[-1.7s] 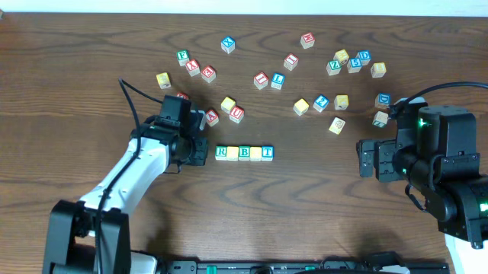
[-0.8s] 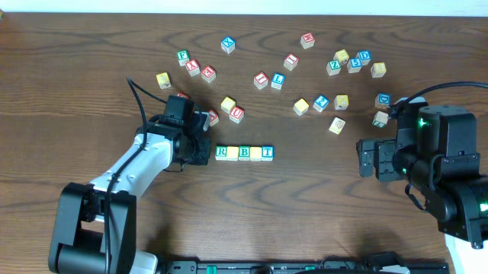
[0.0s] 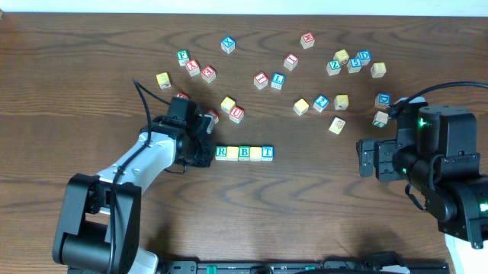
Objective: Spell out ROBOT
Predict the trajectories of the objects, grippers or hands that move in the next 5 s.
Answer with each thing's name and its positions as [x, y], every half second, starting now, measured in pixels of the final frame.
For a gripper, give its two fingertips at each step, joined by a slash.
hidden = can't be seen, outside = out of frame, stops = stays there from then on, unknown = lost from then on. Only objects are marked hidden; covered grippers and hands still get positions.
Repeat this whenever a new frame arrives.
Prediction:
robot's left gripper: [208, 157]/[209, 158] [213, 158]/[214, 158] [213, 155]/[215, 156] [214, 155]/[215, 155] [214, 155]/[215, 155] [213, 155]/[214, 155] [183, 153]/[184, 153] [138, 135]/[181, 140] [143, 148]/[185, 152] [147, 169]/[188, 173] [150, 178]/[189, 177]

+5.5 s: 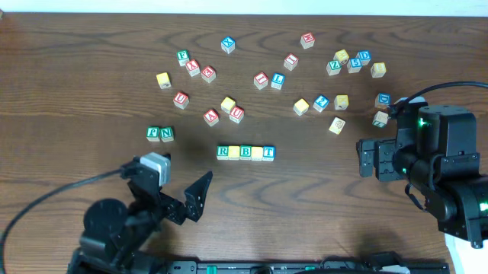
robot's left gripper: [172, 154]/[211, 173] [173, 160]/[210, 178] [165, 157]/[201, 169] [159, 156]/[196, 166] [150, 153]/[189, 161] stops
robot's right gripper: [358, 145]/[406, 140] [358, 145]/[406, 140] [359, 145]/[406, 140] [359, 145]/[406, 140] [359, 145]/[407, 140] [359, 145]/[407, 140] [359, 145]/[407, 140] [359, 113]/[408, 108] [344, 105]/[392, 96] [345, 137]/[390, 130] [332, 161]/[371, 153]

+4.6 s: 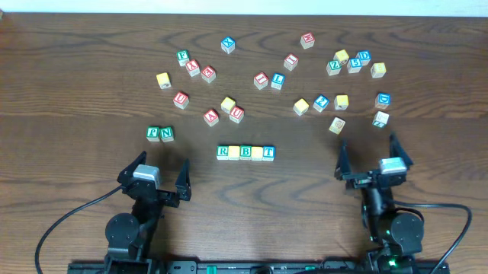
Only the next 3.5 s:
robot's right gripper: [340, 143]/[384, 135] [332, 163]/[370, 155] [334, 162]/[373, 155] [336, 161]/[376, 153] stops

